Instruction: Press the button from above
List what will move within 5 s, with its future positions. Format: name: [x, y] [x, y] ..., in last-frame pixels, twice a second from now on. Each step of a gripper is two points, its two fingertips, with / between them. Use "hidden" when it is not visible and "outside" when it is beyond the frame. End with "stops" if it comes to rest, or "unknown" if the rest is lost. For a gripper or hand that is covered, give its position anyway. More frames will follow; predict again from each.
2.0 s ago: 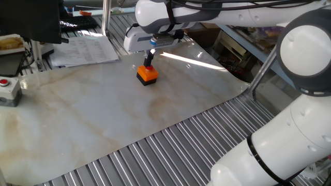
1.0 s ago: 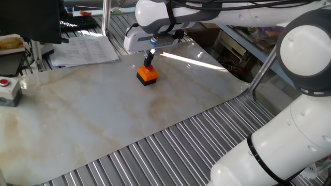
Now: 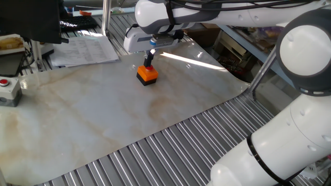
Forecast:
gripper: [147, 66]/[147, 66] [147, 65]/[147, 65] [144, 61]/[144, 61] [145, 61]/[145, 61] [145, 58]/[145, 58] [148, 56]/[148, 56] [149, 56]/[149, 56] stops

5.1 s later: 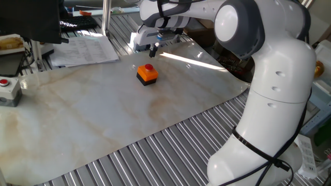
gripper: [152, 57]/[152, 57] [152, 59]/[152, 59] [151, 61]/[151, 61] [150, 64]/[150, 64] [150, 64]/[150, 64] stops

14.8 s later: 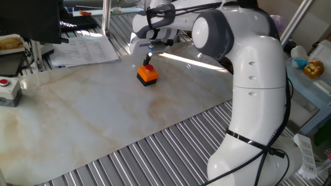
gripper: [146, 65]/[146, 65] [145, 59]/[145, 59] [146, 55]/[146, 55] [148, 63]/[148, 63] stops

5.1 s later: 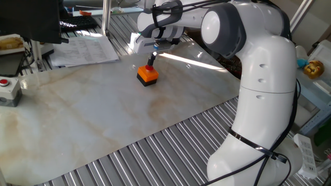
gripper: [150, 65]/[150, 65] [150, 65]/[150, 65] [150, 66]/[150, 66] [149, 67]/[149, 67] [149, 66]/[149, 66] [149, 66]/[149, 66] [149, 66]/[149, 66] [150, 63]/[150, 63] [152, 56]/[152, 56] [153, 51]/[153, 51] [154, 50]/[154, 50]

